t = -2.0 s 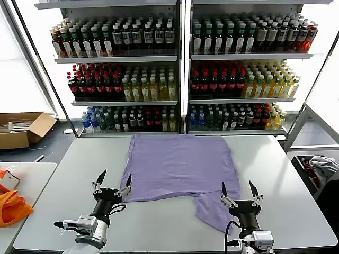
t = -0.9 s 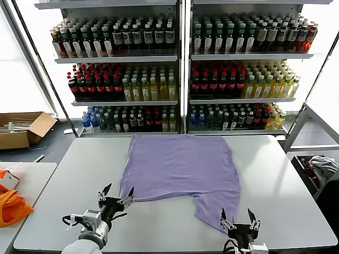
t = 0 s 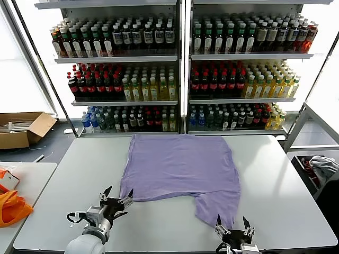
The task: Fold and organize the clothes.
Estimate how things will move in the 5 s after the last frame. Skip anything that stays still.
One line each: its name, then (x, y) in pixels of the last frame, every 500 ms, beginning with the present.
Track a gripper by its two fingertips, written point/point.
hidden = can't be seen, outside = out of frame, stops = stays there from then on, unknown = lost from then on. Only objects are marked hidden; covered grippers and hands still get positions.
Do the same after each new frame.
purple T-shirt: (184, 171) (184, 171) (184, 171) (184, 171) (183, 171) (182, 167) (181, 160) (180, 157) stops
robot's left gripper: (111, 187)/(132, 189) (112, 190)/(132, 192) (117, 193)/(131, 196) (124, 199)/(126, 199) (127, 198)/(128, 198) (125, 180)/(126, 180) (125, 164)/(126, 164) (128, 156)/(129, 157) (131, 157)/(133, 157) (123, 159)/(135, 160) (115, 163)/(134, 164)
robot's right gripper: (243, 219)/(219, 217) (241, 222)/(217, 220) (235, 223)/(219, 221) (227, 221)/(225, 221) (226, 209)/(224, 209) (230, 188)/(228, 187) (228, 166)/(226, 166) (223, 156)/(222, 156) (223, 153)/(218, 152) (234, 158)/(218, 154) (245, 173)/(225, 169)

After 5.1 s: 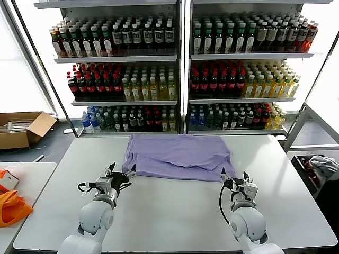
purple T-shirt: (180, 157) (180, 157) (180, 157) (180, 158) (181, 159) (182, 164) (185, 175) (188, 192) (189, 195) stops
robot's left gripper: (115, 163)/(134, 164) (117, 163)/(136, 164) (115, 165)/(133, 166) (119, 169)/(129, 170) (126, 175)/(127, 175) (127, 176)/(128, 177) (124, 185)/(125, 185) (125, 209)/(126, 209) (123, 215)/(128, 216) (108, 188)/(128, 192) (121, 157)/(142, 163)
robot's right gripper: (247, 175)/(227, 171) (247, 179)/(227, 175) (246, 180)/(226, 177) (240, 182)/(229, 180) (233, 183)/(232, 183) (234, 181)/(233, 181) (242, 199)/(240, 198) (251, 222)/(248, 221) (262, 230)/(245, 227) (269, 195)/(243, 191) (246, 157)/(225, 161)

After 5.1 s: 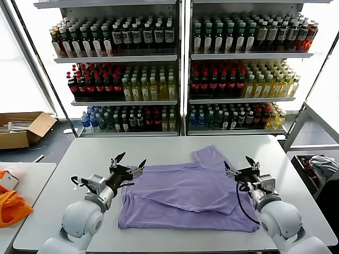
purple T-shirt: (189, 195) (189, 195) (189, 195) (189, 195) (188, 195) (188, 195) (188, 195) (187, 195) (187, 195) (188, 199) (188, 204)
robot's left gripper: (124, 154)/(144, 160) (125, 155)/(142, 160) (122, 161)/(139, 165) (121, 165)/(137, 169) (120, 166)/(137, 169) (127, 170)/(136, 172) (136, 172)/(137, 172) (132, 164)/(133, 164) (130, 165)/(131, 166) (133, 174)/(134, 174) (133, 187)/(134, 187)
robot's right gripper: (243, 153)/(224, 158) (237, 139)/(219, 143) (227, 140)/(210, 143) (221, 146)/(205, 148) (221, 150)/(205, 152) (216, 156)/(209, 157) (215, 158)/(214, 158) (214, 150)/(213, 150) (220, 147)/(219, 147) (235, 160)/(233, 160) (239, 179)/(237, 179)

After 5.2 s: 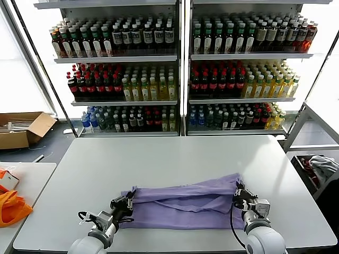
purple T-shirt: (189, 206) (188, 206) (186, 207) (185, 207) (185, 207) (185, 207) (173, 205) (162, 204) (147, 202) (127, 199) (112, 197)
robot's left gripper: (133, 190)/(134, 190) (134, 193)/(135, 194) (126, 187)/(136, 192) (111, 185)/(132, 191) (110, 201)/(131, 203) (112, 205)/(132, 205) (122, 207)/(129, 206) (118, 203)/(119, 203) (67, 179)/(68, 179) (50, 168)/(51, 168) (102, 182)/(104, 182)
robot's right gripper: (239, 184)/(237, 184) (238, 191)/(236, 191) (244, 192)/(231, 191) (250, 180)/(228, 179) (250, 172)/(227, 172) (248, 171)/(225, 172) (248, 170)/(225, 170) (247, 166)/(224, 167) (245, 162)/(222, 162) (247, 162)/(224, 161) (250, 166)/(226, 165)

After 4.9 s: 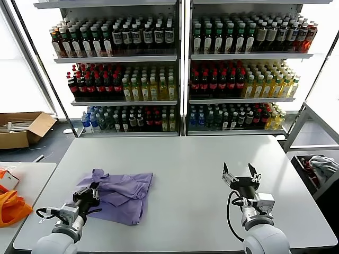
purple T-shirt: (112, 197) (115, 198) (118, 198) (119, 198) (121, 198) (121, 198) (122, 198) (123, 198) (124, 198) (115, 196) (109, 191)
robot's left gripper: (95, 180)/(96, 180) (123, 184)/(124, 185) (134, 184)/(135, 184) (143, 190)/(149, 192) (142, 180)/(160, 181) (96, 173)/(117, 173) (88, 182)/(109, 182) (88, 189)/(107, 188) (97, 192)/(108, 191) (99, 192)/(101, 192) (49, 172)/(51, 172)
robot's right gripper: (250, 165)/(226, 164) (248, 171)/(224, 170) (243, 176)/(219, 175) (238, 177)/(214, 177) (232, 177)/(209, 177) (231, 175)/(208, 176) (231, 176)/(209, 177) (231, 177)/(208, 177) (231, 175)/(208, 176) (231, 172)/(208, 173) (230, 171)/(208, 172)

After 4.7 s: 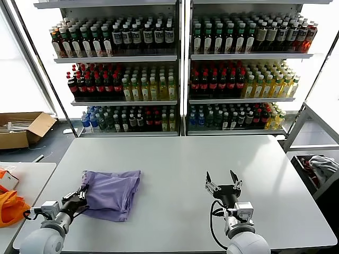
purple T-shirt: (109, 194) (109, 189) (110, 184) (132, 189) (149, 190) (150, 190) (151, 190) (151, 190) (155, 190) (171, 189) (180, 189)
robot's left gripper: (88, 187)/(89, 187) (31, 163)/(34, 163) (99, 166)/(101, 166) (153, 181)/(155, 181) (161, 174)/(173, 176) (136, 170)/(156, 172) (120, 173)/(141, 174) (116, 176)/(137, 176) (114, 177)/(136, 177) (116, 177)/(137, 178) (114, 175)/(136, 175)
robot's right gripper: (231, 172)/(208, 173) (231, 172)/(208, 172) (238, 178)/(215, 178) (240, 185)/(217, 184) (233, 187)/(211, 186) (209, 187)/(190, 184) (191, 193)/(173, 189) (181, 193)/(174, 191) (185, 192)/(184, 192) (208, 191)/(206, 190) (219, 172)/(205, 174)

